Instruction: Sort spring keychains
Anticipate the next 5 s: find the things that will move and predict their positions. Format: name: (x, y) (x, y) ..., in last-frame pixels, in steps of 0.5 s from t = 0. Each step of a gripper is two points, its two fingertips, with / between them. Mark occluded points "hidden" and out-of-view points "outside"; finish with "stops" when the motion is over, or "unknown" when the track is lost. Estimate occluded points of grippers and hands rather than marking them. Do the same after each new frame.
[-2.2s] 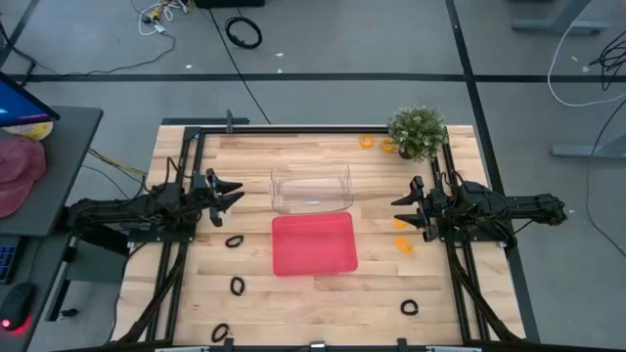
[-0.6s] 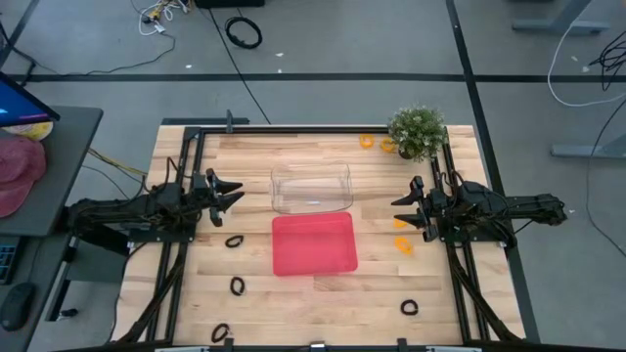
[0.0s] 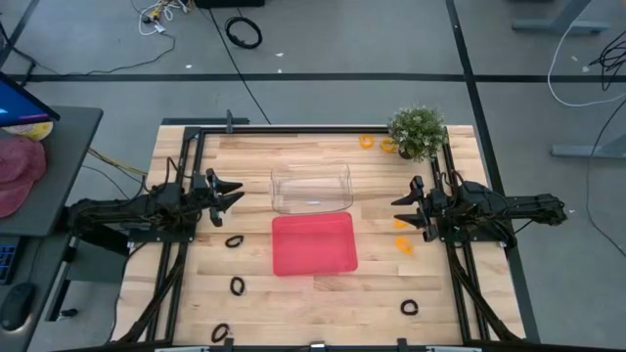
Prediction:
robot's right gripper: (394, 216)/(391, 204) (420, 200)/(416, 187) (477, 184)/(470, 170) (494, 163)/(480, 154) (516, 186)/(502, 172) (490, 228)/(473, 215) (488, 268)/(471, 256) (449, 277)/(434, 259) (427, 298)/(419, 278) (428, 325)/(419, 306) (421, 324)/(418, 306)

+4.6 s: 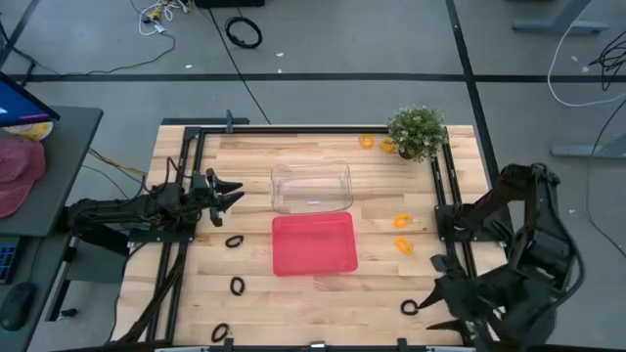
black spring keychain: (409, 307) (409, 307) (409, 307) (409, 307) hidden hidden (409, 307) hidden (354, 271) (341, 249) (325, 235)
robot's right gripper: (429, 328)/(421, 309) (420, 322)/(419, 306) (423, 327)/(422, 312) outside/(407, 338) (411, 321)/(409, 307) (407, 310)/(405, 297) (409, 302)/(408, 293) (406, 297)/(406, 297) (371, 281)/(371, 281) (344, 234)/(344, 234) (324, 222)/(324, 222)

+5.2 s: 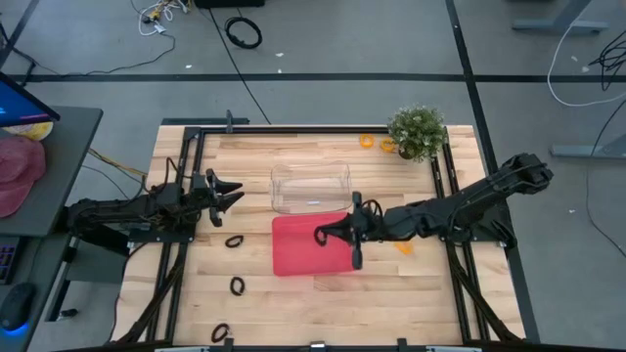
black spring keychain: (321, 236) (319, 236) (313, 247) (310, 253) stops
orange spring keychain: hidden hidden hidden hidden hidden hidden hidden hidden hidden (358, 215) (339, 207)
robot's right gripper: (322, 229)/(322, 229) (323, 231)/(323, 226) (329, 241)/(329, 229) (365, 236)/(367, 227) (387, 226)/(390, 221) (400, 225)/(405, 217) (399, 220)/(408, 210) (402, 220)/(405, 216) (388, 214)/(388, 213) (357, 216)/(357, 215) (341, 200)/(341, 199)

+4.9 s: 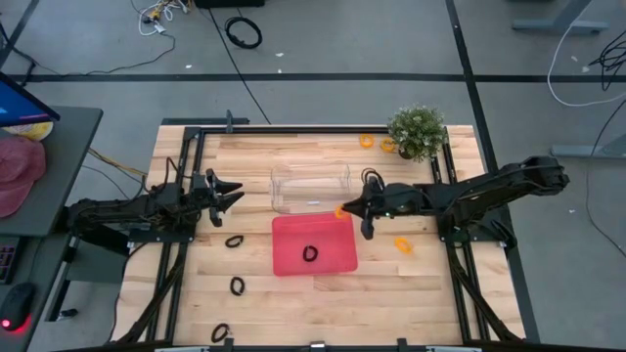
orange spring keychain: (340, 211) (335, 188) (334, 185) (326, 202) (323, 207) stops
robot's right gripper: (342, 207)/(342, 206) (336, 182)/(336, 181) (336, 182)/(337, 181) (335, 186)/(338, 179) (333, 197)/(335, 189) (350, 216)/(350, 207) (381, 238)/(382, 229) (400, 242)/(402, 237) (402, 246)/(404, 242) (404, 244)/(404, 243) (390, 241)/(390, 241)

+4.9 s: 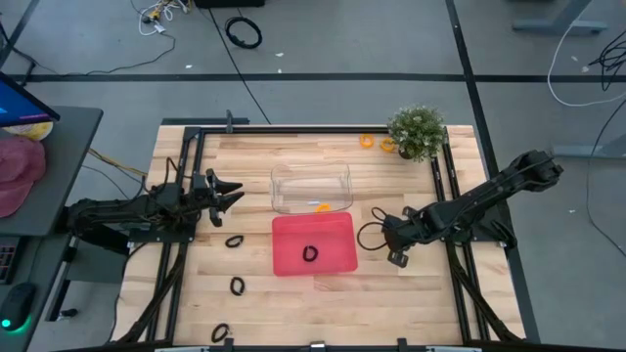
orange spring keychain: hidden hidden hidden hidden (373, 229) (353, 211) (333, 192) (325, 185) (324, 186) (320, 195) (317, 199)
robot's right gripper: (391, 241)/(391, 241) (390, 242)/(391, 240) (389, 244)/(392, 237) (395, 240)/(396, 239) (370, 224)/(370, 224) (346, 201)/(346, 201) (333, 183)/(333, 183) (327, 183)/(327, 183) (326, 183)/(326, 180) (325, 183)/(327, 176) (325, 182)/(327, 174)

